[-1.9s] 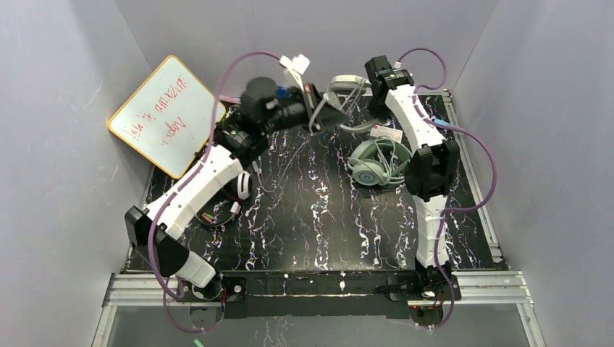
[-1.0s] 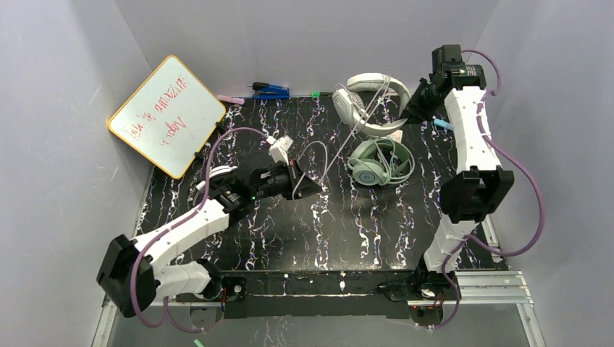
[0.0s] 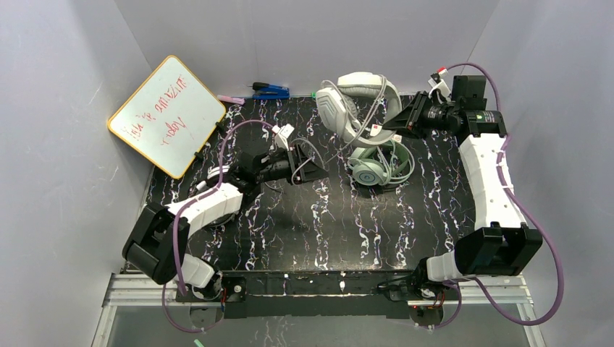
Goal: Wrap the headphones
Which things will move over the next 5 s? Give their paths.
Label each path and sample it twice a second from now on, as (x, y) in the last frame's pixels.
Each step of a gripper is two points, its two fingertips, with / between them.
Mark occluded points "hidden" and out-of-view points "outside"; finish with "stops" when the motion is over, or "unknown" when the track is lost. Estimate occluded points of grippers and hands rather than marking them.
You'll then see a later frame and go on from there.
white headphones with grey cable: (358, 108) (366, 97) (369, 99) (371, 99) (370, 96) (371, 97) (371, 98) (365, 99) (317, 165) (301, 199) (316, 193)
robot's left gripper: (322, 175)/(327, 173) (286, 186)/(302, 179) (283, 183)/(303, 186) (340, 198)/(353, 222) (358, 191)/(370, 218) (357, 213)/(357, 215) (319, 219)/(320, 220) (294, 203)/(294, 203) (286, 155)/(286, 155) (285, 146)/(286, 146) (299, 149)/(300, 149)
robot's right gripper: (384, 125)/(386, 127) (394, 116)/(396, 118) (399, 117)/(402, 118) (402, 118)/(405, 120) (401, 115)/(404, 117) (402, 116)/(405, 118) (404, 117)/(407, 118) (399, 117)/(401, 119) (347, 165)/(349, 165) (332, 196)/(335, 195) (350, 181)/(352, 179)

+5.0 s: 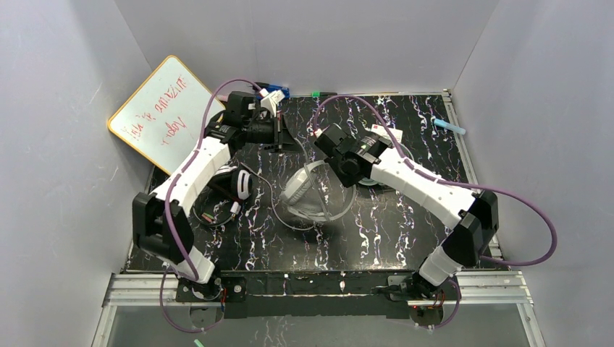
white headphones with grey cable: (318, 193) (327, 173) (316, 155) (318, 128) (314, 121) (325, 95) (321, 106) (320, 153) (319, 186) (315, 212) (325, 191)
robot's left gripper: (301, 150)/(302, 149) (314, 154)/(315, 153) (327, 176)/(332, 174) (323, 199)/(328, 198) (321, 203)/(324, 205) (308, 207)/(314, 210) (312, 203)/(313, 204) (307, 166)/(313, 168) (302, 144)/(308, 143) (301, 118)/(304, 117) (303, 124)/(306, 123)
robot's right gripper: (351, 180)/(354, 178) (360, 162)/(363, 161) (352, 150)/(355, 150) (351, 133)/(354, 133) (346, 131)/(349, 132) (356, 108)/(358, 110) (351, 116)/(354, 117) (345, 157)/(347, 156) (342, 176)/(344, 175) (345, 201)/(348, 200) (358, 182)/(361, 181)

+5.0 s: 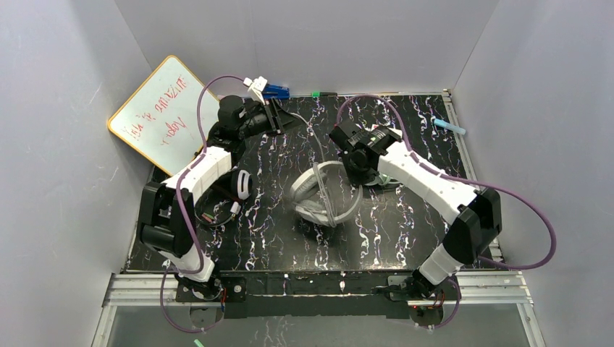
white headphones with grey cable: (324, 194) (329, 161) (318, 137) (321, 122) (324, 116) (320, 120) (324, 116) (332, 109) (312, 176) stops
robot's left gripper: (302, 123)/(305, 122) (309, 143)/(313, 143) (322, 188)/(327, 188) (295, 177)/(313, 186) (277, 202)/(298, 209) (284, 197)/(301, 202) (284, 198)/(302, 200) (285, 197)/(304, 197) (281, 205)/(300, 203) (272, 206)/(294, 203) (253, 191)/(280, 192)
robot's right gripper: (358, 184)/(361, 183) (362, 159)/(365, 159) (350, 141)/(353, 142) (353, 131)/(356, 132) (357, 127)/(360, 128) (352, 127)/(355, 128) (354, 124)/(356, 125) (358, 117)/(361, 118) (342, 175)/(344, 175) (335, 184)/(346, 185) (339, 169)/(363, 170)

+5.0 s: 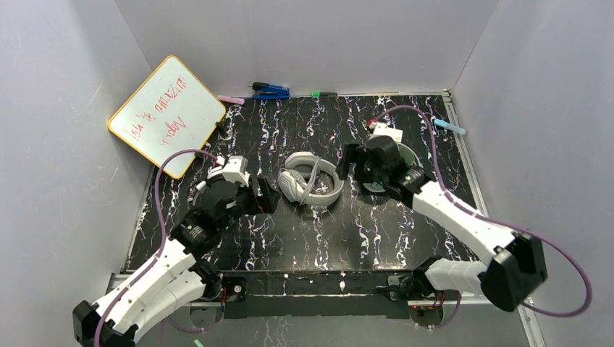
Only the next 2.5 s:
black and white headphones: (225, 185) (225, 185) (225, 185) (225, 181) (236, 176) (243, 175)
robot's left gripper: (254, 191)/(280, 192) (224, 188)/(254, 190) (197, 190)/(227, 182) (186, 187)/(212, 176) (208, 174)/(233, 170) (214, 170)/(240, 167)
robot's right gripper: (338, 168)/(363, 170) (363, 184)/(389, 182) (399, 175)/(423, 183) (401, 169)/(425, 174) (399, 164)/(424, 168) (399, 164)/(424, 168)

